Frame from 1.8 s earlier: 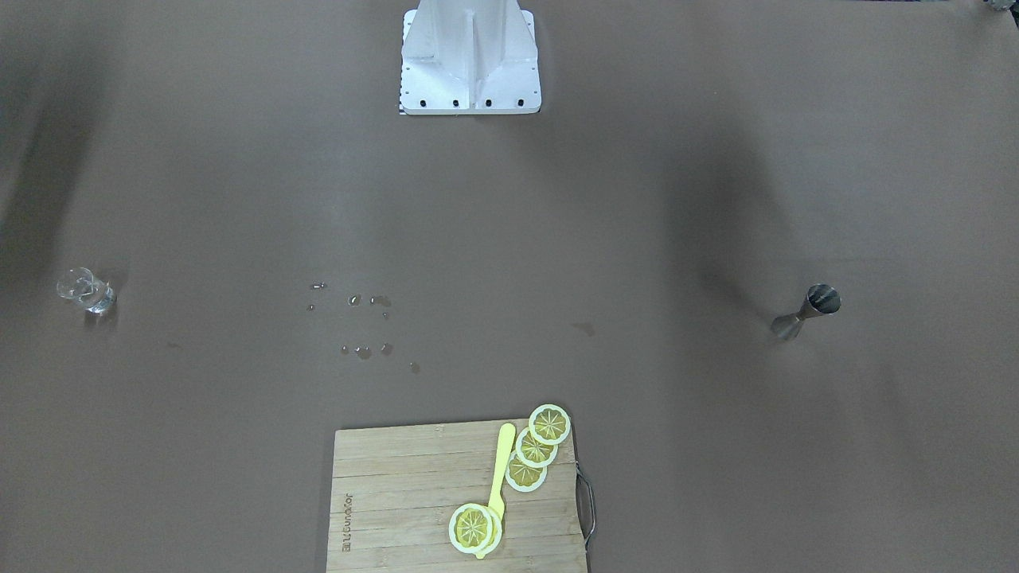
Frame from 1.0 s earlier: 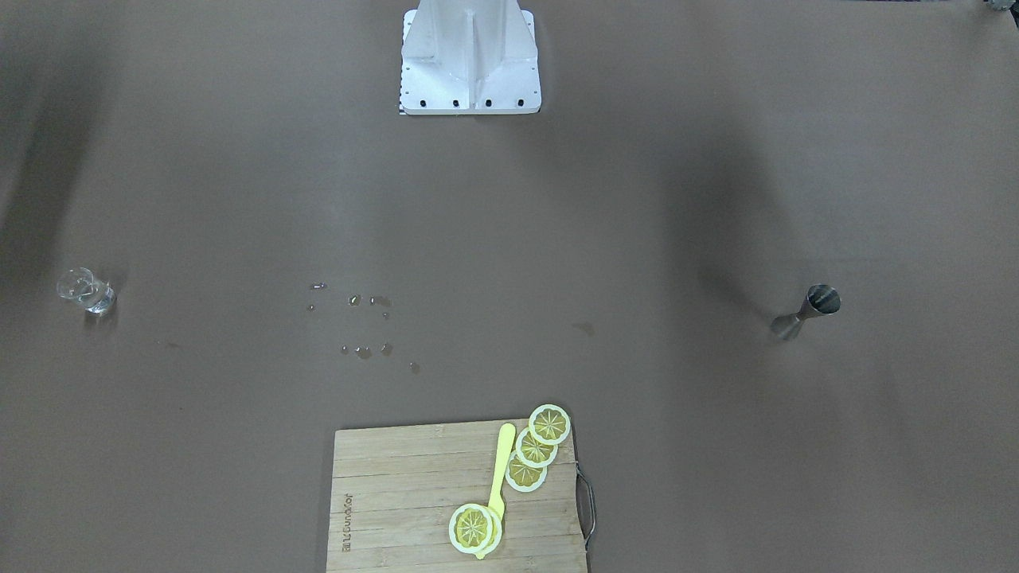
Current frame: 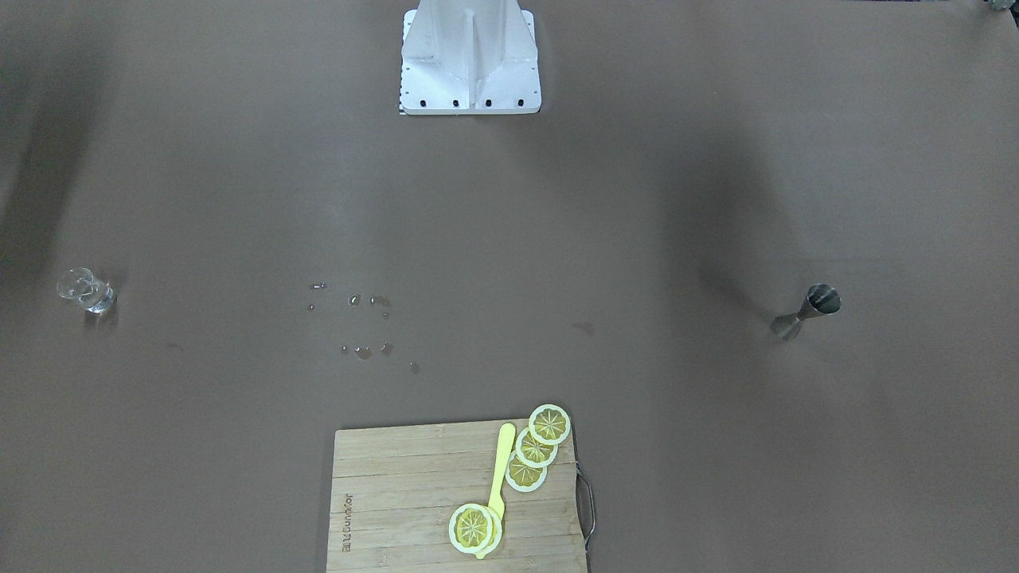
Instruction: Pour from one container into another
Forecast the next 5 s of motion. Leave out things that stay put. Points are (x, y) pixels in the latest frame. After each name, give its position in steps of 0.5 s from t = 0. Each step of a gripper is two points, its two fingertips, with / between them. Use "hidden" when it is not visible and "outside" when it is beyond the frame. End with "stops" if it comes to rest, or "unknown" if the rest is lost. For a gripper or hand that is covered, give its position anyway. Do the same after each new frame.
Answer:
robot's left gripper: outside outside outside outside outside outside/(990, 275) (977, 311)/(899, 299) (896, 303)/(817, 293) (850, 285)/(778, 280) (839, 260)/(774, 256) (841, 262)/(782, 259)

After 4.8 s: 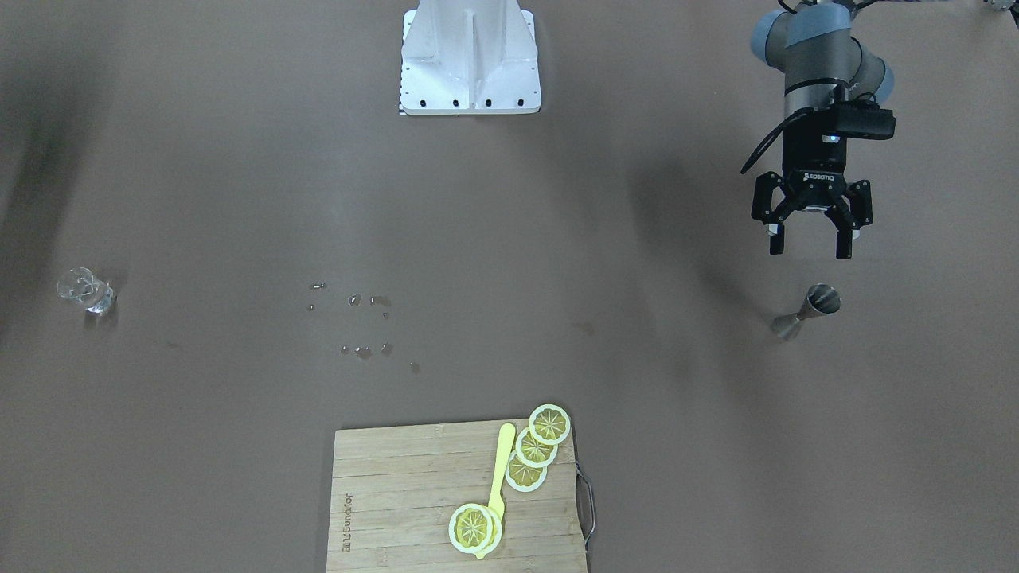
robot's left gripper: (842, 260)/(780, 256) (840, 268)/(785, 266) (847, 275)/(794, 277) (840, 287)/(787, 290) (836, 296)/(782, 300) (830, 306)/(777, 311) (837, 308)/(783, 315) (844, 307)/(791, 315) (842, 307)/(790, 316) (838, 309)/(786, 319) (831, 312)/(781, 322)
robot's right gripper: outside outside (32, 228)/outside (39, 246)/outside (49, 250)/(2, 300) (60, 253)/(16, 303) (78, 256)/(33, 305) (85, 263)/(41, 311) (97, 267)/(53, 314) (105, 270)/(61, 316) (114, 280)/(71, 326)

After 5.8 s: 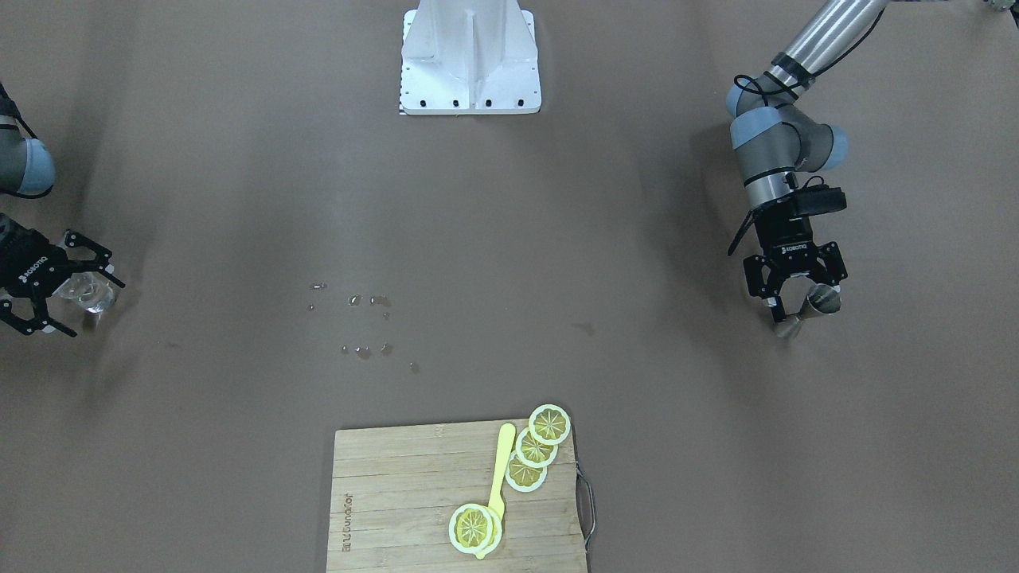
small clear glass cup: (86, 290) (86, 290) (86, 290) (84, 289) (83, 288) (81, 286) (84, 285) (87, 284) (115, 276) (149, 266) (183, 258)
steel double-cone jigger: (806, 310) (806, 310) (806, 310) (804, 310) (802, 310) (801, 310) (800, 311) (799, 312) (778, 303) (752, 293) (723, 283)
robot's left gripper: (832, 313)/(783, 322) (831, 313)/(782, 322) (829, 314)/(781, 323) (805, 325)/(787, 328) (804, 325)/(787, 328) (805, 325)/(787, 328) (806, 325)/(788, 328) (802, 326)/(790, 327) (794, 321)/(782, 323) (776, 313)/(764, 313) (719, 299)/(707, 298)
robot's right gripper: (123, 288)/(78, 333) (124, 287)/(79, 331) (123, 285)/(78, 328) (122, 282)/(81, 322) (119, 282)/(84, 316) (118, 280)/(84, 314) (113, 285)/(90, 308) (114, 281)/(91, 305) (117, 272)/(94, 296) (140, 265)/(119, 291) (216, 255)/(196, 283)

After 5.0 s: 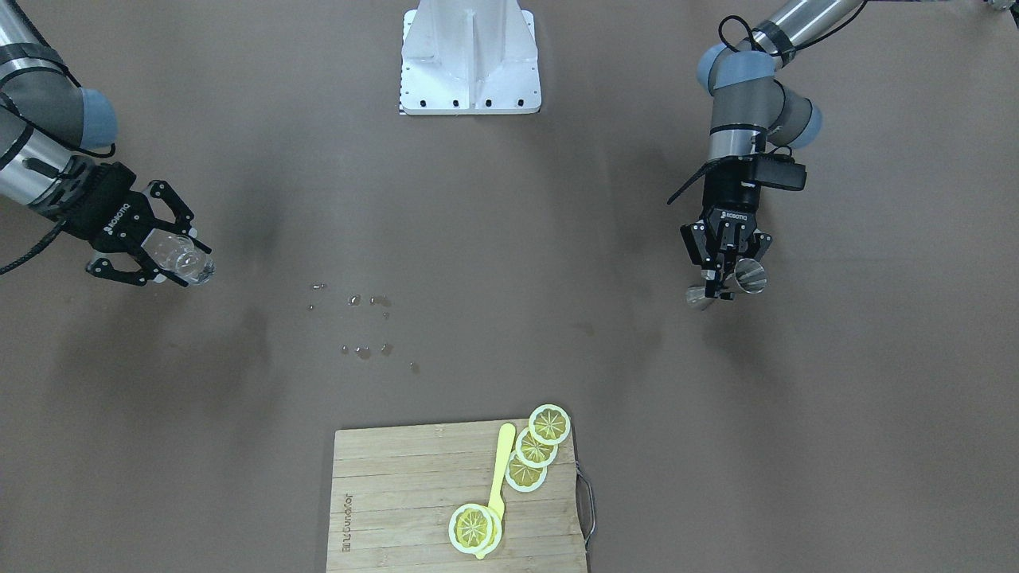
small clear glass cup: (180, 258) (221, 260) (262, 262) (284, 255) (302, 246) (313, 239) (311, 237) (309, 234) (310, 232) (319, 228) (328, 225)
steel double-cone jigger: (728, 283) (668, 274) (608, 265) (569, 278) (536, 297) (503, 306) (471, 290) (440, 275) (413, 263) (400, 259) (386, 255)
robot's left gripper: (723, 300)/(711, 299) (674, 295)/(660, 292) (606, 285)/(593, 279) (559, 288)/(549, 279) (524, 320)/(518, 309) (506, 333)/(502, 320) (478, 317)/(477, 304) (441, 291)/(440, 278) (414, 282)/(414, 270) (397, 275)/(397, 263) (387, 274)/(387, 262)
robot's right gripper: (211, 255)/(190, 284) (261, 258)/(243, 287) (290, 263)/(272, 293) (313, 256)/(297, 285) (326, 244)/(312, 272) (332, 242)/(317, 270) (329, 239)/(311, 267) (321, 237)/(302, 265) (327, 227)/(308, 255) (335, 224)/(316, 251) (342, 219)/(324, 246)

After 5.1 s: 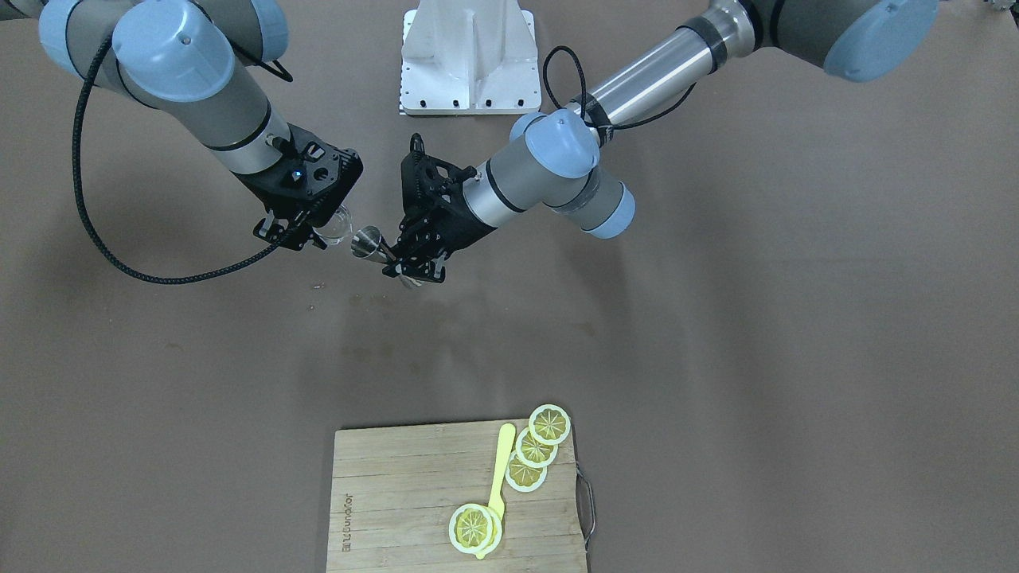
small clear glass cup: (330, 224) (330, 223) (331, 221) (331, 220) (335, 221) (339, 222) (341, 223) (343, 223) stops

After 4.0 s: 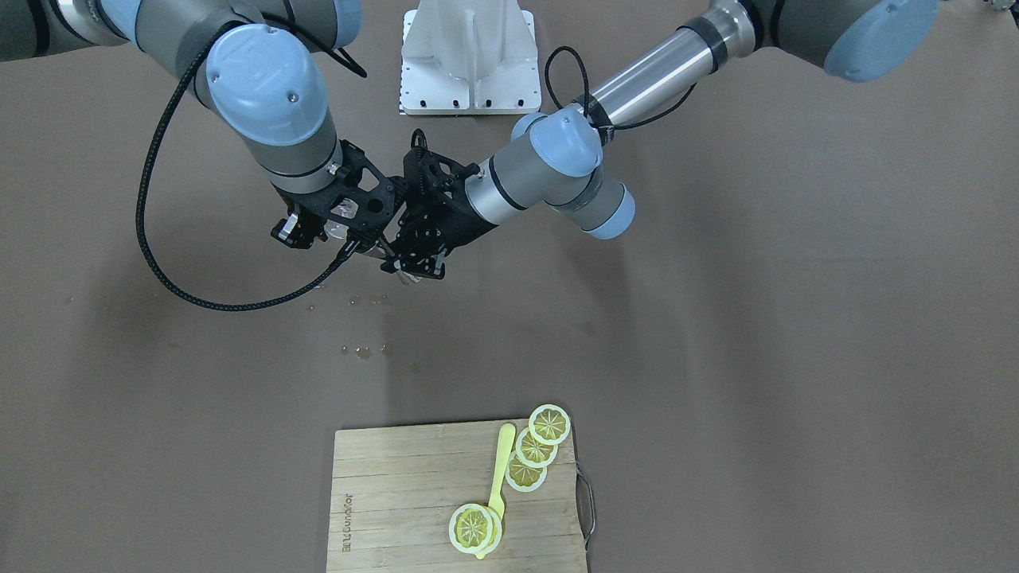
small clear glass cup: (344, 223) (347, 224) (350, 225) (353, 226) (352, 224) (349, 221) (344, 217) (333, 212) (276, 200) (215, 190) (137, 196)
steel double-cone jigger: (384, 253) (384, 253) (384, 253) (384, 253) (382, 251) (380, 250) (380, 249) (379, 248) (380, 246) (389, 245) (438, 250)
robot's left gripper: (385, 270)/(384, 258) (385, 270)/(384, 258) (385, 270)/(384, 258) (385, 269)/(384, 257) (382, 267)/(381, 255) (381, 267)/(380, 255) (380, 267)/(380, 255) (380, 267)/(380, 255) (378, 265)/(378, 252) (387, 265)/(386, 253) (438, 271)/(435, 259)
robot's right gripper: (345, 208)/(324, 236) (344, 208)/(324, 235) (345, 208)/(325, 236) (345, 207)/(326, 236) (343, 205)/(324, 234) (341, 201)/(322, 230) (342, 199)/(323, 228) (329, 189)/(311, 219) (299, 191)/(280, 221) (227, 183)/(207, 213) (156, 190)/(139, 220)

